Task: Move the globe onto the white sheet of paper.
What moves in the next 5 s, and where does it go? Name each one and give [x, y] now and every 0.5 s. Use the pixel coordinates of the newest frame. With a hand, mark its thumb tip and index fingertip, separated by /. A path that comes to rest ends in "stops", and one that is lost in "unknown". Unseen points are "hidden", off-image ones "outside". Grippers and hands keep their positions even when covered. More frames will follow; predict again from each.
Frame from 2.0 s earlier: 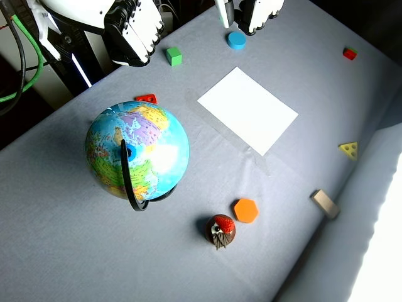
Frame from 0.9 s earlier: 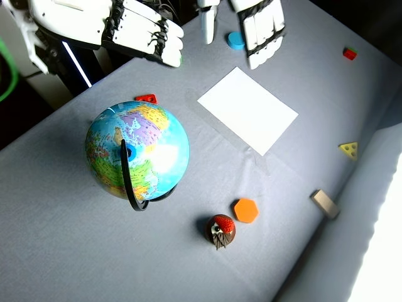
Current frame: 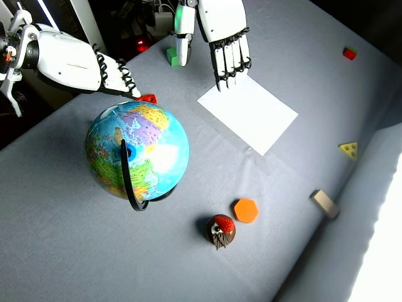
globe on black stand: [137, 153] [137, 153] [137, 153] [137, 153] [137, 153] [137, 153] [137, 153] [143, 153] [151, 149] [167, 137] [185, 126]
left robot hand: [85, 52]/[127, 73] [92, 50]/[137, 74] [91, 46]/[135, 69] [84, 40]/[129, 62] [68, 69]/[116, 81] [45, 106]/[97, 109] [45, 136]/[94, 141] [71, 150]/[118, 161] [93, 158]/[139, 172] [106, 153]/[156, 163] [121, 146]/[174, 155]
right robot hand: [183, 64]/[223, 91] [191, 65]/[230, 88] [188, 67]/[227, 89] [185, 68]/[225, 90] [184, 65]/[224, 88] [181, 62]/[220, 86] [180, 61]/[221, 85] [180, 58]/[221, 83] stops

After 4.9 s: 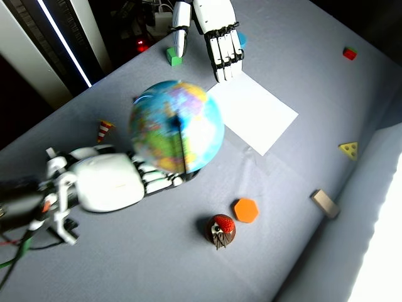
globe on black stand: [177, 129] [204, 120] [231, 111] [239, 109] [251, 99] [262, 90] [268, 87] [267, 80] stops
left robot hand: [114, 149]/[167, 157] [138, 138]/[189, 150] [162, 128]/[212, 142] [169, 126]/[217, 140] [184, 117]/[227, 132] [202, 109]/[237, 124] [210, 104]/[243, 119] [212, 84]/[243, 99] [210, 82]/[242, 98] [209, 86]/[241, 101] [168, 75]/[215, 101]
right robot hand: [179, 56]/[220, 82] [178, 59]/[218, 84] [177, 63]/[215, 86] [176, 60]/[215, 84] [177, 60]/[216, 85] [176, 61]/[215, 86] [175, 61]/[214, 86] [173, 60]/[213, 83] [173, 60]/[213, 83] [173, 55]/[214, 79] [162, 51]/[203, 77]

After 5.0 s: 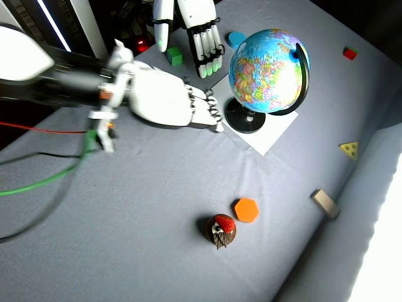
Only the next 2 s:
left robot hand: [168, 75]/[215, 101] [137, 78]/[176, 121] [126, 74]/[162, 125] [128, 71]/[155, 119] [128, 72]/[145, 116]
right robot hand: [162, 51]/[203, 77] [151, 53]/[197, 81] [141, 57]/[191, 86] [138, 58]/[183, 85] [138, 57]/[175, 80]

